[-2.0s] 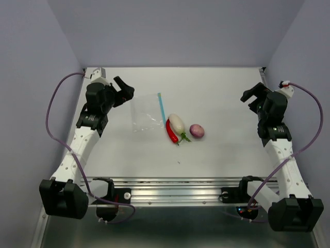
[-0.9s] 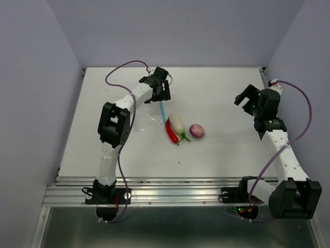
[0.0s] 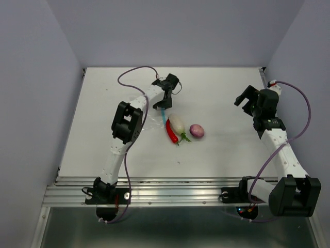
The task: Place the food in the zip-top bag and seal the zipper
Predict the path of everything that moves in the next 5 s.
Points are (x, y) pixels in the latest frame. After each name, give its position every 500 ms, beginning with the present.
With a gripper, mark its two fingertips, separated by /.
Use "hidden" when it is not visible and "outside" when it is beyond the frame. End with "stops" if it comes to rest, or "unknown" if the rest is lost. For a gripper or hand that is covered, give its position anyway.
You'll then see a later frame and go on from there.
clear zip-top bag with blue zipper: (147, 112) (146, 112) (145, 112) (142, 115) (142, 115) (142, 115) (142, 115) (141, 116) (153, 108) (160, 107) (164, 109)
robot's left gripper: (156, 109)/(165, 108) (161, 109)/(162, 109) (161, 109)/(161, 109) (158, 103)/(158, 103) (157, 107)/(159, 107) (152, 115)/(159, 115) (153, 114)/(155, 113) (155, 113)/(155, 113) (164, 101)/(164, 101) (167, 104)/(167, 104) (169, 103)/(169, 103)
robot's right gripper: (239, 98)/(254, 107) (238, 98)/(253, 108) (236, 99)/(251, 108) (214, 104)/(225, 110) (195, 103)/(205, 107) (196, 103)/(206, 107) (197, 103)/(208, 107) (197, 105)/(209, 108) (186, 107)/(197, 108) (173, 102)/(178, 102) (170, 102)/(173, 102)

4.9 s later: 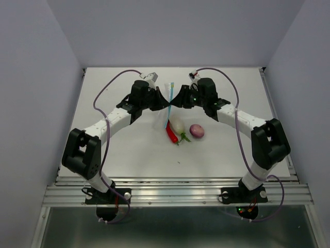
robot's left gripper: (169, 104)/(169, 104) (169, 104)/(169, 104) (170, 103)/(170, 103) (163, 102)/(163, 102) (162, 102)/(162, 102) (164, 101)/(164, 101) (165, 101)/(165, 101) (165, 100)/(165, 100) (166, 101)/(166, 101) (166, 101)/(166, 101) (163, 102)/(163, 102)
robot's right gripper: (170, 102)/(174, 103) (169, 105)/(171, 105) (168, 103)/(168, 103) (176, 99)/(176, 99) (165, 103)/(170, 103) (164, 103)/(167, 102) (163, 101)/(165, 101) (165, 99)/(167, 98) (166, 94)/(168, 94) (163, 97)/(165, 97) (166, 98)/(166, 98)

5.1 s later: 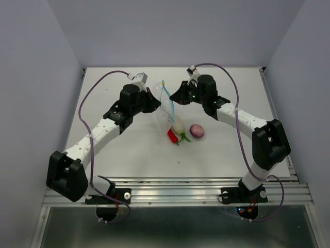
clear zip-top bag with blue zipper: (164, 107) (178, 105) (176, 106) (175, 106) (177, 105) (176, 106) (175, 105) (174, 105) (167, 105) (161, 105) (162, 105)
robot's left gripper: (160, 102)/(160, 102) (145, 104)/(145, 104) (154, 101)/(168, 100) (171, 102)/(185, 102) (170, 103)/(186, 103) (166, 103)/(182, 102) (172, 104)/(173, 104) (161, 101)/(161, 101) (160, 101)/(160, 101) (159, 102)/(159, 102) (163, 103)/(163, 103)
robot's right gripper: (170, 97)/(170, 97) (189, 93)/(189, 93) (184, 95)/(184, 95) (182, 95)/(182, 95) (182, 94)/(182, 94) (181, 95)/(181, 95) (181, 95)/(181, 95) (191, 96)/(191, 96) (179, 100)/(179, 100) (171, 97)/(183, 95) (189, 120)/(205, 117)

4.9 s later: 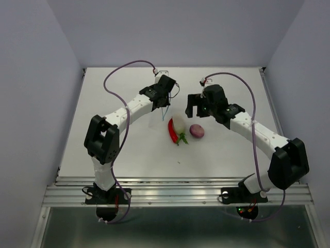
clear zip-top bag with blue zipper: (161, 105) (162, 104) (161, 104) (161, 105) (161, 104) (161, 104) (164, 104) (168, 104) (172, 105) stops
purple onion: (197, 131) (197, 131) (197, 131) (199, 131) (194, 112) (187, 90) (181, 87) (178, 88) (181, 90) (183, 88) (183, 91)
robot's left gripper: (162, 102)/(162, 102) (164, 102)/(164, 102) (164, 102)/(164, 102) (164, 103)/(164, 103) (165, 104)/(165, 104) (165, 102)/(165, 102) (166, 102)/(166, 102) (171, 104)/(171, 104) (176, 103)/(176, 103) stops
robot's right gripper: (186, 112)/(202, 110) (191, 126)/(207, 122) (190, 132)/(205, 128) (193, 132)/(205, 128) (189, 125)/(202, 122) (181, 91)/(191, 91) (172, 82)/(179, 84) (174, 86)/(181, 89) (184, 87)/(188, 91) (182, 86)/(183, 89) (181, 86)/(181, 90)

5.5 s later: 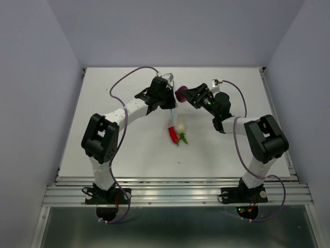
clear zip-top bag with blue zipper: (172, 106) (167, 104) (164, 103) (164, 102) (164, 101) (163, 101) (165, 101) (164, 97) (164, 97) (166, 97) (169, 99)
purple onion: (183, 94) (192, 107) (198, 118) (195, 120) (191, 120) stops
robot's left gripper: (177, 105)/(177, 105) (172, 105)/(172, 105) (170, 103)/(170, 103) (169, 103)/(169, 103) (169, 102)/(169, 102) (170, 102)/(170, 102) (168, 102)/(168, 102) (164, 96)/(164, 96) (148, 83)/(148, 83) (151, 94)/(151, 94) (152, 95)/(156, 95)
robot's right gripper: (180, 91)/(185, 96) (192, 98)/(202, 103) (191, 115)/(203, 119) (190, 118)/(201, 122) (186, 114)/(200, 116) (173, 90)/(186, 90) (169, 93)/(180, 94) (174, 95)/(174, 95) (174, 87)/(174, 87) (181, 92)/(181, 92) (181, 102)/(181, 102)

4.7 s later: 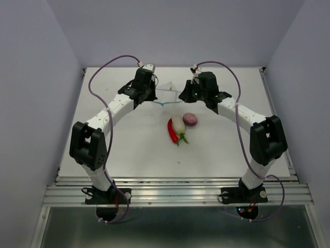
clear zip-top bag with blue zipper: (167, 98) (170, 101) (173, 103) (172, 104) (171, 104) (171, 103) (171, 102) (167, 100) (164, 100) stops
robot's left gripper: (153, 95)/(153, 95) (150, 95)/(159, 95) (159, 94)/(170, 96) (163, 95)/(172, 97) (168, 99)/(168, 99) (155, 94)/(155, 94) (159, 92)/(159, 92) (164, 93)/(164, 93) stops
robot's right gripper: (181, 97)/(181, 97) (182, 101)/(182, 101) (181, 99)/(181, 99) (181, 100)/(181, 100) (180, 100)/(180, 100) (185, 107)/(185, 107) (180, 105)/(181, 105) (173, 101)/(180, 100) (181, 109)/(195, 106) (186, 122)/(198, 115) (185, 125)/(196, 118)

